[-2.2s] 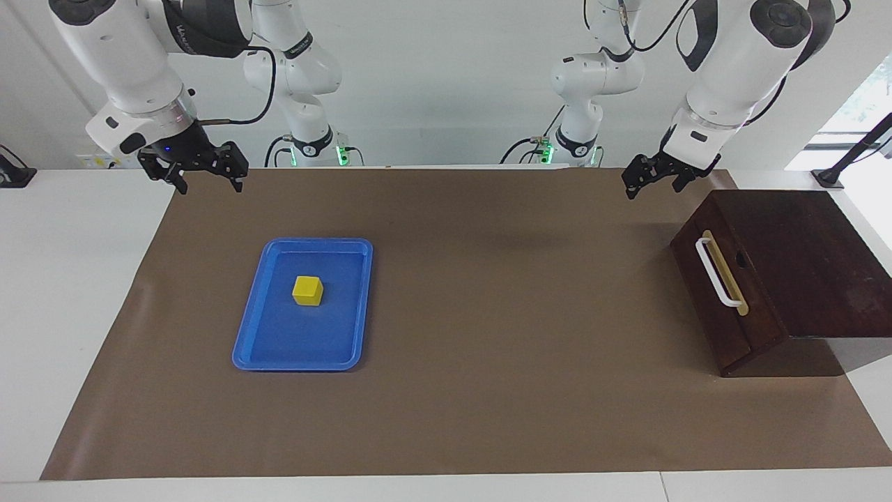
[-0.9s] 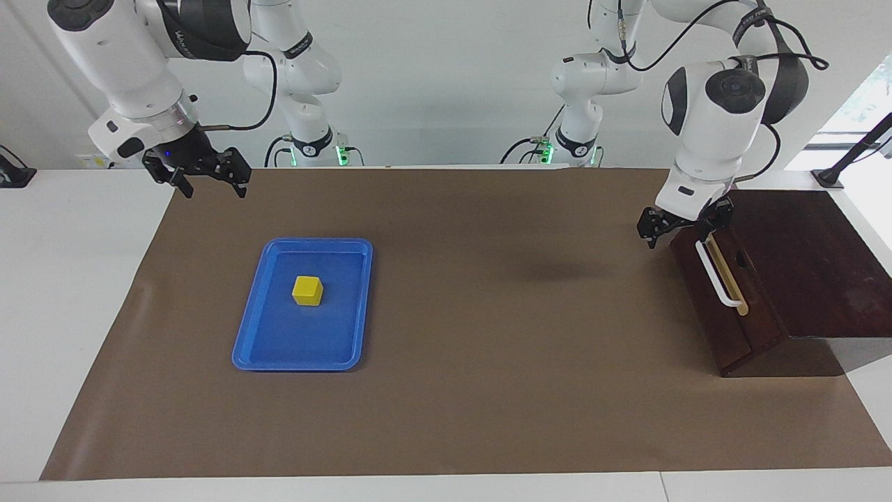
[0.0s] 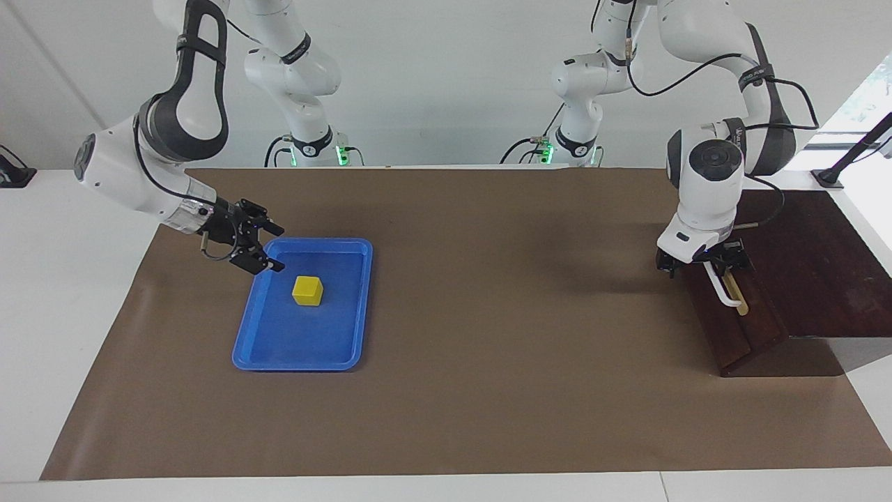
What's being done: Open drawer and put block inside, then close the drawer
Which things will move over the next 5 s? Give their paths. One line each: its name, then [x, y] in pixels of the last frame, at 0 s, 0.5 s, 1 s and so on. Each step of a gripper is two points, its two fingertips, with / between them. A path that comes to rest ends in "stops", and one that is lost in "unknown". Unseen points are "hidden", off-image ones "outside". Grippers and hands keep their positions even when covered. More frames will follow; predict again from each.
yellow block: [308, 290] [308, 290] [308, 290] [308, 290] [308, 290] [315, 289] [354, 280] [442, 257] [458, 254] stops
wooden drawer with white handle: [779, 280] [761, 280] [719, 280] stops
robot's left gripper: [674, 275]/[719, 272] [652, 281]/[697, 279] [590, 275]/[633, 272] [587, 263]/[631, 258] [590, 243]/[623, 223] [567, 245]/[580, 214] [563, 260]/[563, 225] [536, 278]/[530, 241] [495, 270]/[487, 234] [475, 276]/[468, 240] [468, 272]/[464, 251]
robot's right gripper: [283, 235]/[283, 268] [301, 257]/[296, 292] [300, 271]/[293, 305] [305, 271]/[299, 304] [306, 276]/[302, 302] [309, 281]/[306, 301] [350, 270]/[349, 292] [441, 245]/[442, 267] [456, 242]/[458, 265] stops

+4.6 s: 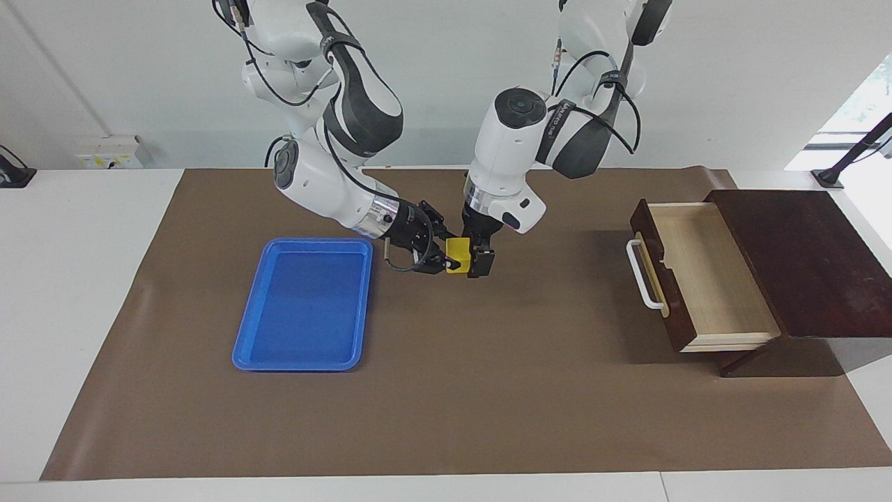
yellow block: [460, 254] [464, 254] [534, 253] [605, 253] [670, 252] [710, 249] [702, 253] [692, 258] [696, 257] [698, 255] hidden
wooden drawer with white handle: [714, 280] [714, 280] [714, 280] [714, 280] [714, 280] [714, 280] [714, 280] [714, 280] [716, 280] [738, 280] [779, 280]
robot's left gripper: [474, 276]/[467, 240] [468, 272]/[464, 251] [471, 274]/[467, 252] [538, 277]/[532, 254] [702, 268]/[689, 245] [721, 264]/[711, 242] [709, 268]/[699, 247] [713, 267]/[696, 234] [650, 269]/[633, 235] [696, 277]/[679, 243] [740, 275]/[722, 241]
robot's right gripper: [456, 243]/[457, 265] [455, 243]/[456, 265] [454, 242]/[455, 267] [439, 238]/[437, 278] [348, 237]/[343, 277] [289, 232]/[295, 264] [213, 224]/[244, 239] [155, 197]/[206, 197] [152, 166]/[207, 161] [165, 183]/[217, 179] [170, 181]/[221, 179]

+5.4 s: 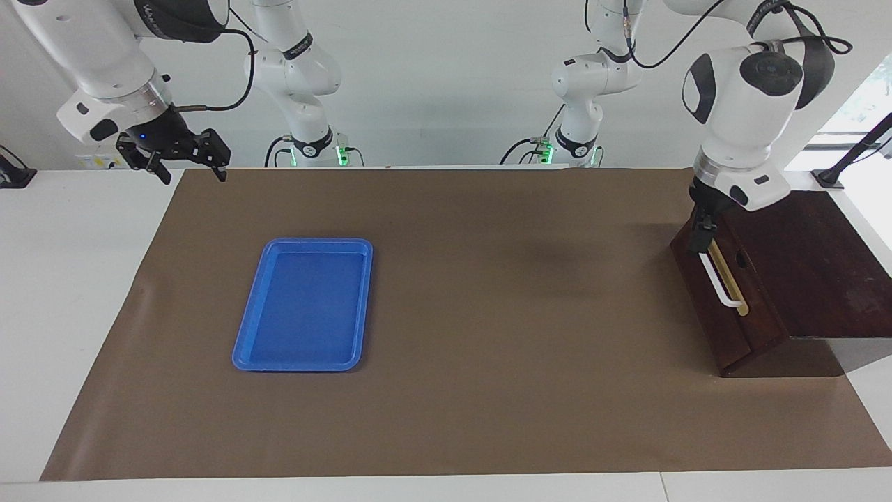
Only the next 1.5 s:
robot's left gripper: [691, 251]/[696, 217] [651, 205]/[687, 187] [650, 206]/[692, 195] [652, 201]/[695, 192]

